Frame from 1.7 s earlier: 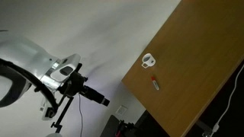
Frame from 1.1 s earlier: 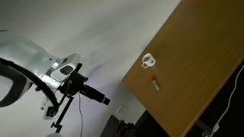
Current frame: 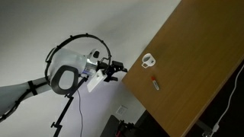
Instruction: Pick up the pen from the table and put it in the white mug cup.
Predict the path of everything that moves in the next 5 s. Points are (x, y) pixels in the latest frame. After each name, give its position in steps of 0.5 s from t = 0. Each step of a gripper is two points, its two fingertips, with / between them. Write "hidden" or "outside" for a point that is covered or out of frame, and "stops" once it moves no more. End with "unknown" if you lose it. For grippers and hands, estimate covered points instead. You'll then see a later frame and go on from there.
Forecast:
marker pen with red cap: (155, 83) (155, 83) (155, 83) (155, 83) (155, 83) (155, 83) (155, 83) (155, 83) (156, 83) (156, 81) (155, 76)
gripper: (127, 71)/(118, 79) (139, 74)/(130, 83) (142, 76)/(133, 84) (142, 77)/(133, 86) (149, 78)/(142, 87) (156, 77)/(148, 85) (158, 76)/(150, 85) (159, 80)/(153, 86) (157, 82)/(156, 84) (158, 81)/(157, 83) (157, 75)/(155, 77)

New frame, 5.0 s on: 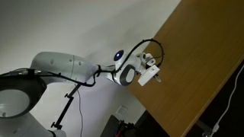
marker pen with red cap: (155, 76) (153, 72) (152, 72) (153, 72) (148, 69) (145, 69) (143, 65) (138, 56) (139, 57) (141, 61) (139, 62)
gripper: (157, 75)/(155, 77) (154, 71)/(152, 73) (156, 70)/(154, 73) (155, 72)/(154, 74) (150, 69)/(149, 71) (148, 68)/(147, 71) (145, 65)/(145, 67) (139, 53)/(139, 56) (139, 57)/(140, 59) (139, 62)/(139, 65) (136, 63)/(137, 65)

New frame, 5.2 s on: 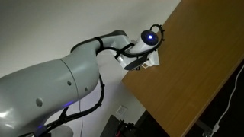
marker pen with red cap: (138, 62) (136, 60) (135, 59) (134, 57) (136, 57) (139, 57) (142, 56) (144, 57) (146, 58) (147, 59) (149, 60)
gripper: (135, 63)/(135, 65) (131, 60)/(131, 63) (131, 58)/(131, 60) (134, 57)/(134, 59) (137, 55)/(136, 58) (138, 54)/(137, 56) (140, 53)/(139, 55) (140, 55)/(139, 57) (138, 55)/(137, 57) (139, 53)/(136, 59) (139, 49)/(136, 59)

